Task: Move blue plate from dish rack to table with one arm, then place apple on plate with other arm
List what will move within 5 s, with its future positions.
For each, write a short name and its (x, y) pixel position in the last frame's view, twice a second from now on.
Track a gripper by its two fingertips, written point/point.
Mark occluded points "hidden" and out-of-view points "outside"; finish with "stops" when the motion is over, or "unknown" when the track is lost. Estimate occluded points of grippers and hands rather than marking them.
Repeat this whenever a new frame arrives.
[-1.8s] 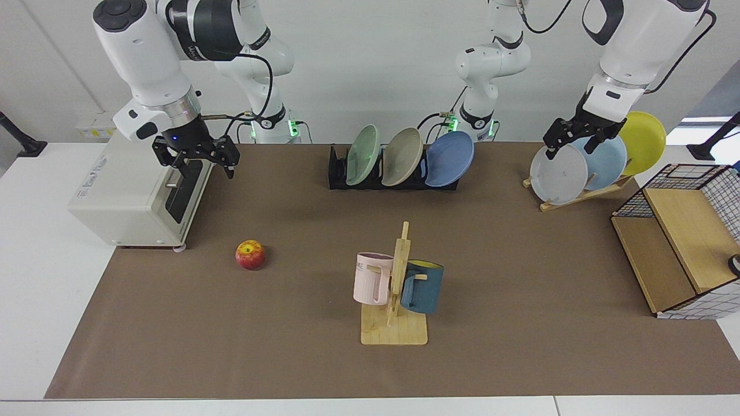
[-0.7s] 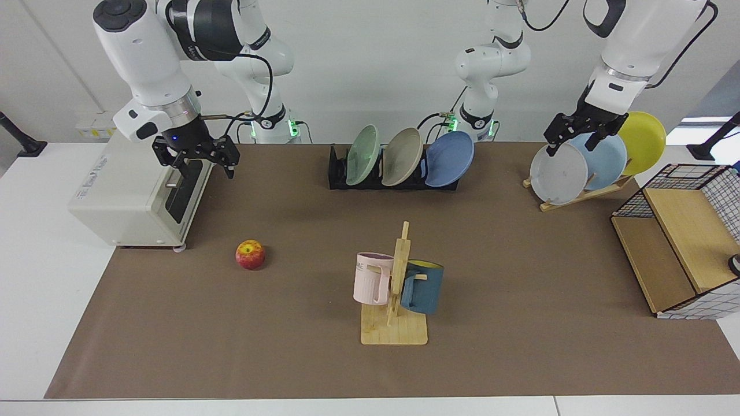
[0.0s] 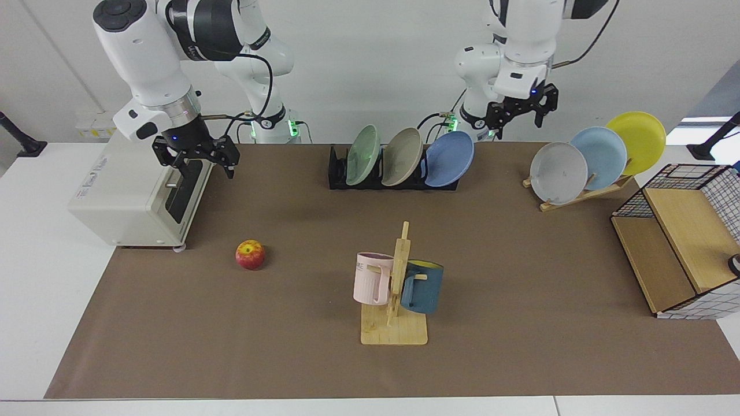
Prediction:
blue plate: (447, 159) (447, 159) (447, 159) (447, 159) (447, 159) (447, 159) (448, 159) (462, 152) (475, 160) (468, 208) (425, 222)
robot's left gripper: (500, 138)/(536, 127) (469, 136)/(500, 122) (465, 145)/(494, 132) (459, 150)/(488, 139) (457, 154)/(486, 146) (464, 154)/(478, 150) (470, 152)/(473, 151) (484, 134)/(486, 133) (499, 140)/(501, 139) (498, 193)/(500, 192) (444, 217)/(446, 216)
robot's right gripper: (190, 178)/(231, 177) (190, 178)/(231, 177) (190, 178)/(231, 177) (190, 178)/(231, 177) (190, 178)/(231, 177) (191, 178)/(232, 177) (193, 181)/(232, 182) (209, 230)/(247, 231) (223, 262)/(258, 264) (236, 266)/(268, 267) (242, 261)/(266, 262)

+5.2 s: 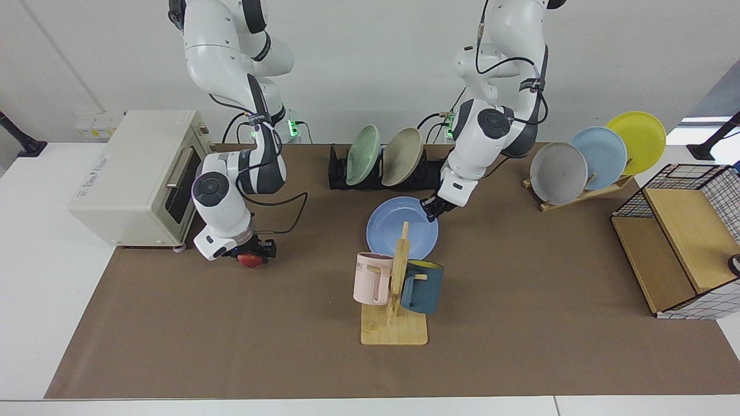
blue plate: (402, 229) (391, 223) stops
red apple: (251, 254) (245, 254) (234, 239) (224, 212) (226, 209) (228, 207) (263, 199) (319, 186) (360, 186) (385, 202) (387, 210)
robot's left gripper: (430, 221)/(432, 220) (417, 215)/(419, 214) (414, 215)/(417, 215) (410, 215)/(436, 211) (480, 196)/(512, 187) (552, 154)/(589, 149) stops
robot's right gripper: (243, 261)/(266, 261) (238, 263)/(262, 264) (226, 249)/(252, 250) (215, 219)/(243, 220) (218, 217)/(245, 217) (219, 215)/(247, 216) (246, 212)/(273, 214) (309, 195)/(335, 198) (349, 195)/(374, 197) (378, 210)/(401, 212) (378, 217)/(399, 219)

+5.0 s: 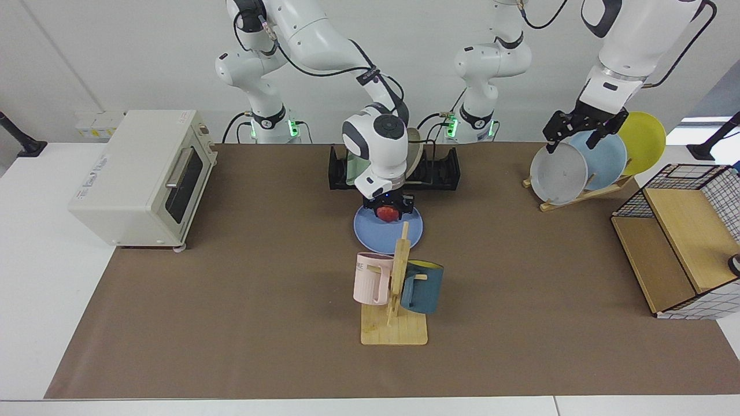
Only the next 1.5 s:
robot's right gripper: (378, 217)/(399, 219) (358, 218)/(389, 222) (266, 220)/(302, 222) (203, 190)/(241, 190)

